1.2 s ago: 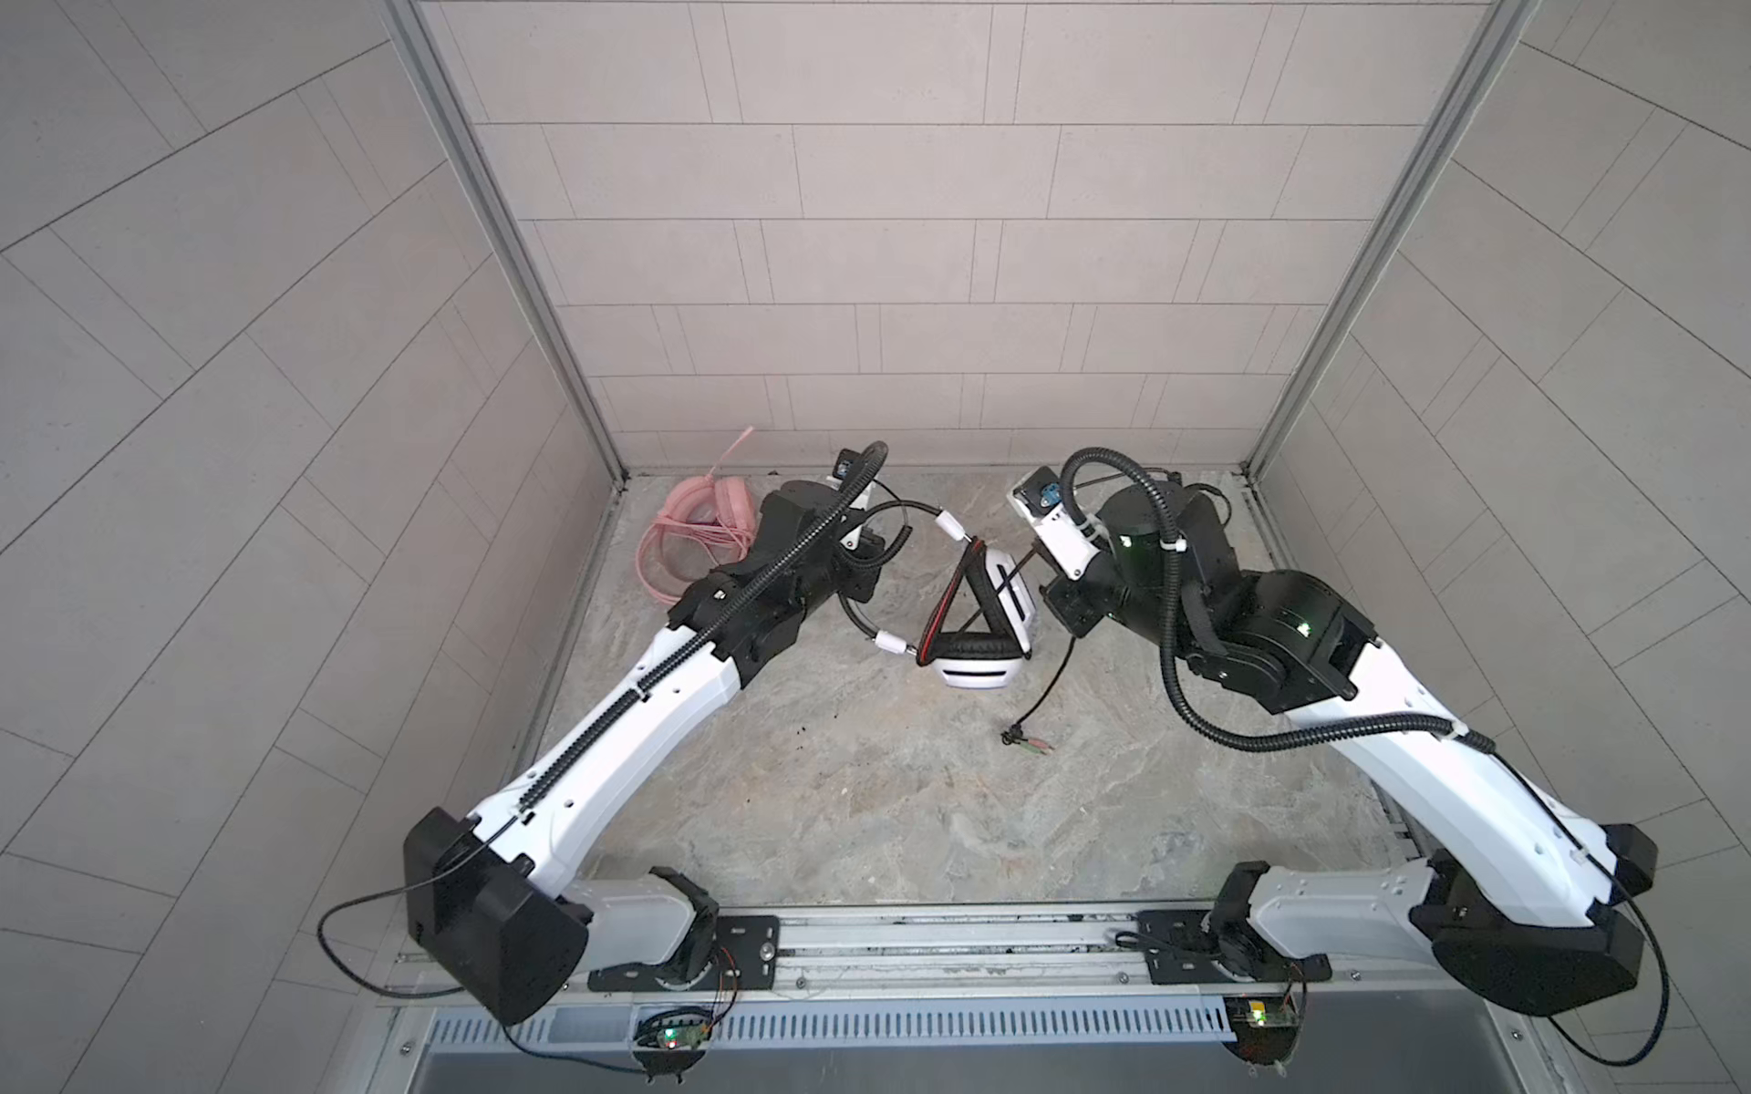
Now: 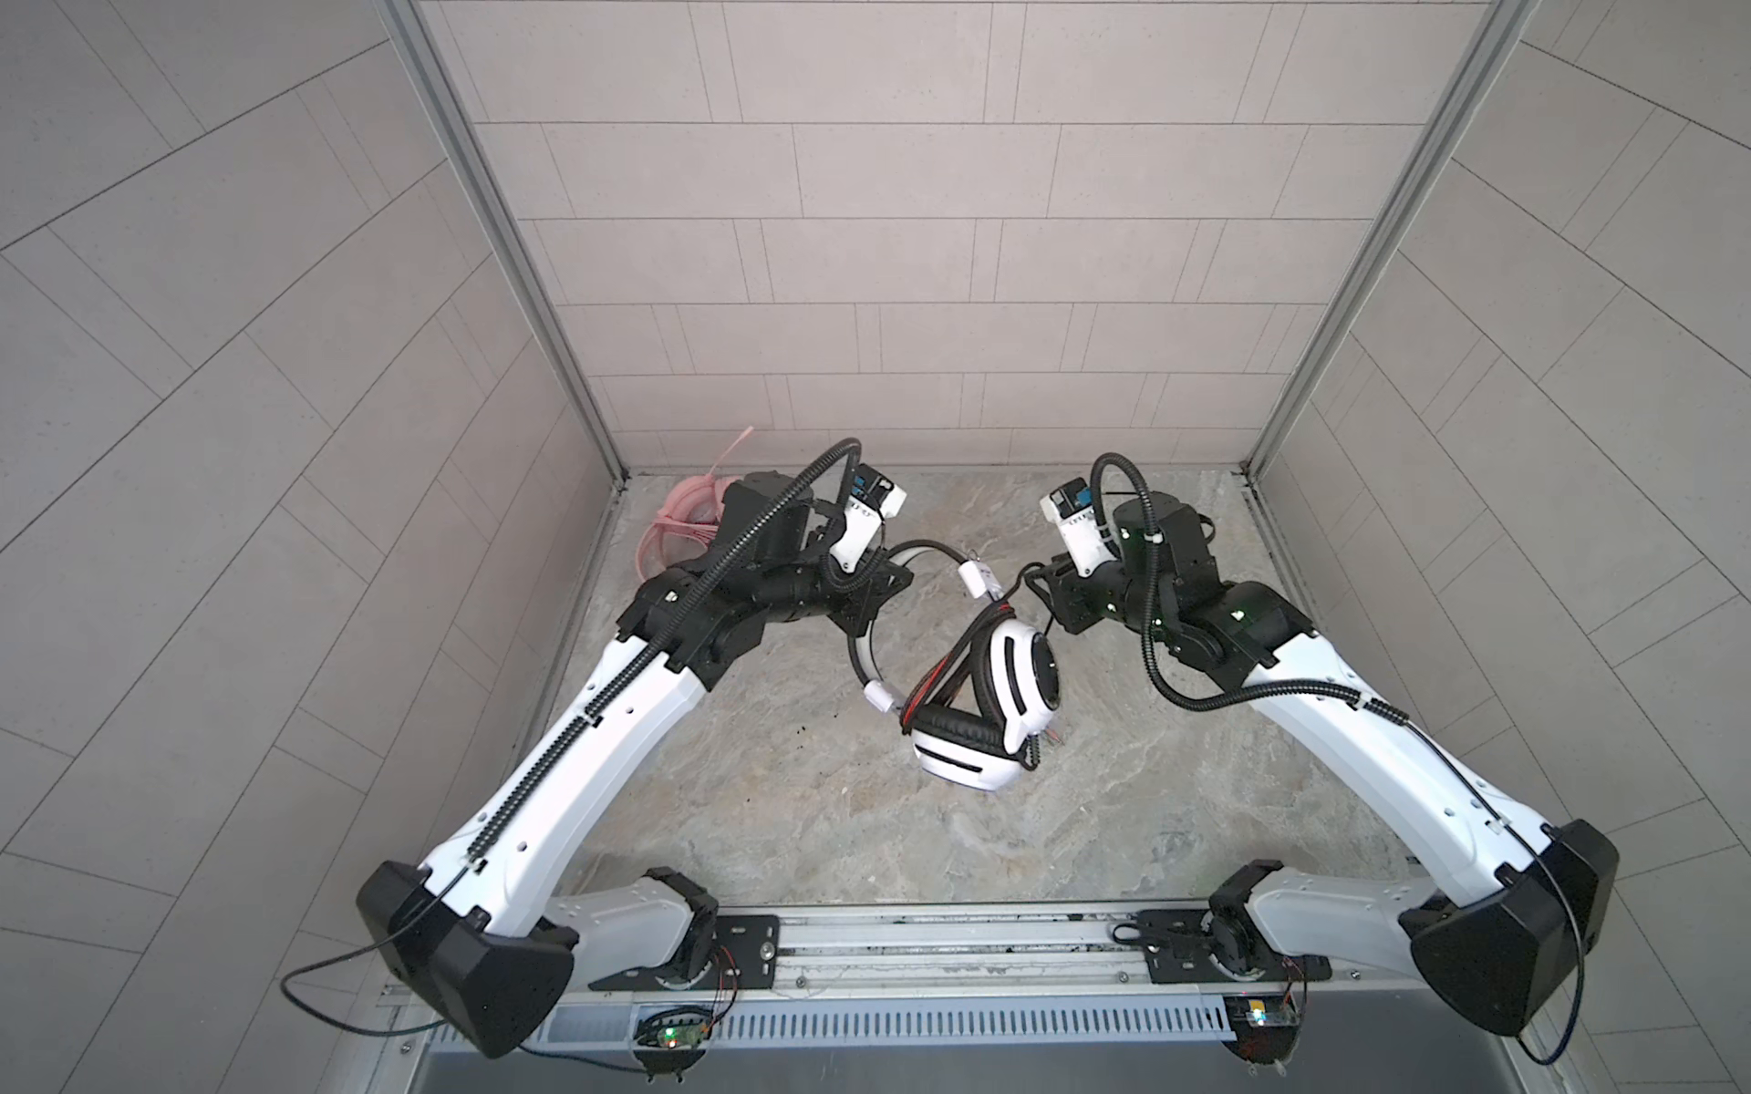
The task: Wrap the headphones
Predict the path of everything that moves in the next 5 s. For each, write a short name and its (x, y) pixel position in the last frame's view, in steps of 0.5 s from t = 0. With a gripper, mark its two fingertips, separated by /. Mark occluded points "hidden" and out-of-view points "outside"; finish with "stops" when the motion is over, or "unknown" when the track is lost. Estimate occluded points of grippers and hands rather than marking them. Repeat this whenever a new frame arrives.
white and black headphones: (963, 673) (969, 643) (960, 601) (914, 523) (862, 473) (856, 498) (898, 584) (937, 648) (957, 660) (967, 666) (968, 647)
left gripper: (911, 574)/(892, 585) (913, 543)/(889, 558) (899, 514)/(875, 532) (830, 487)/(811, 504) (765, 480)/(752, 491) (777, 498)/(766, 509) (832, 545)/(819, 560) (871, 579)/(857, 597) (891, 584)/(875, 601) stops
right gripper: (1029, 577)/(1037, 588) (1019, 598)/(1027, 610) (1006, 626)/(1014, 639) (976, 668)/(986, 671) (967, 697)/(978, 686) (978, 682)/(989, 671) (1002, 632)/(1013, 622) (1027, 603)/(1036, 595) (1028, 603)/(1036, 597) (1017, 618)/(1025, 610) (1023, 641)/(1031, 630)

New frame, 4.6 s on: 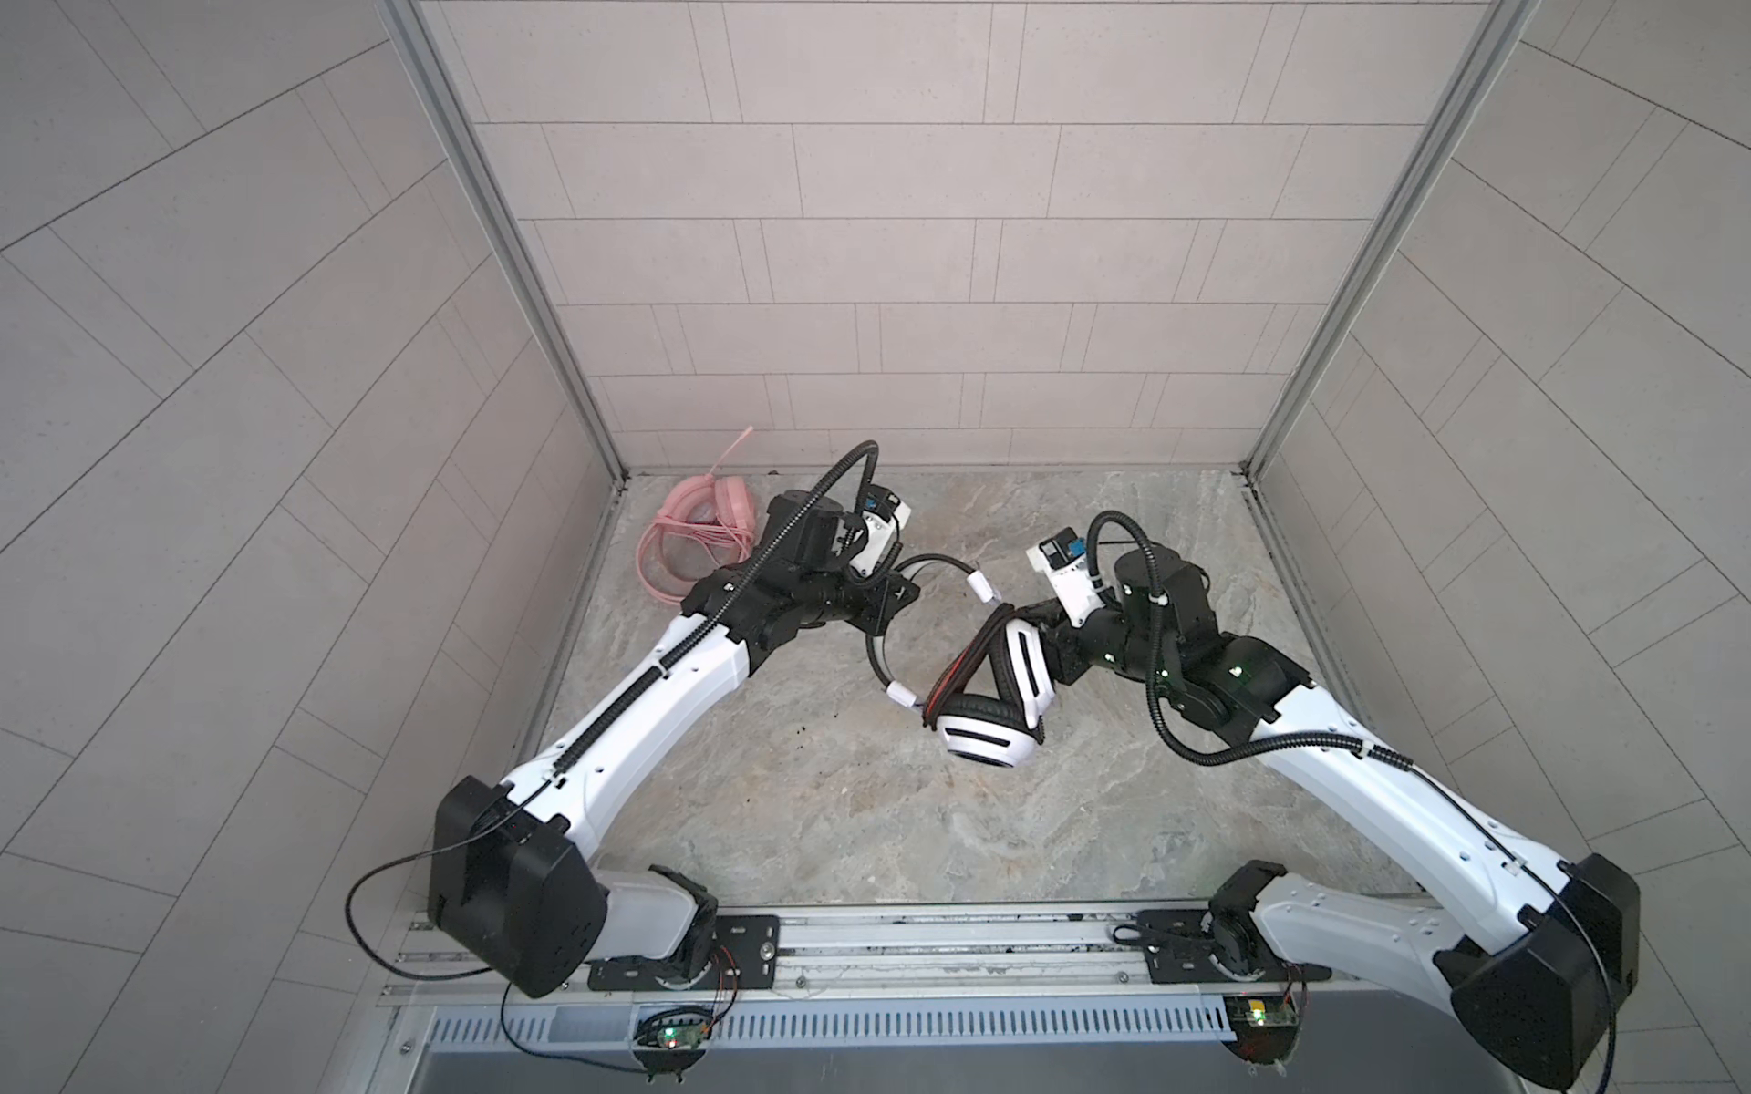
white and black headphones: (968, 667) (968, 642) (967, 634) (957, 680) (968, 664) (962, 626) stops
left gripper: (916, 585)/(900, 602) (901, 587)/(885, 602) (888, 596)/(874, 610) (880, 643)/(868, 656) (896, 630)/(883, 643) (894, 606)/(882, 618) (890, 602)/(877, 621) (865, 584)/(838, 593) (799, 596)/(684, 618) (766, 643)/(648, 665) (761, 613)/(651, 632)
right gripper: (1015, 621)/(1023, 613) (1025, 646)/(1033, 634) (1041, 652)/(1057, 643) (1063, 647)/(1086, 638) (1067, 648)/(1092, 639) (1071, 650)/(1096, 642) (1077, 647)/(1102, 638) (1150, 615)/(1199, 609) (1165, 656)/(1267, 676) (1149, 635)/(1250, 651) (1141, 615)/(1245, 632)

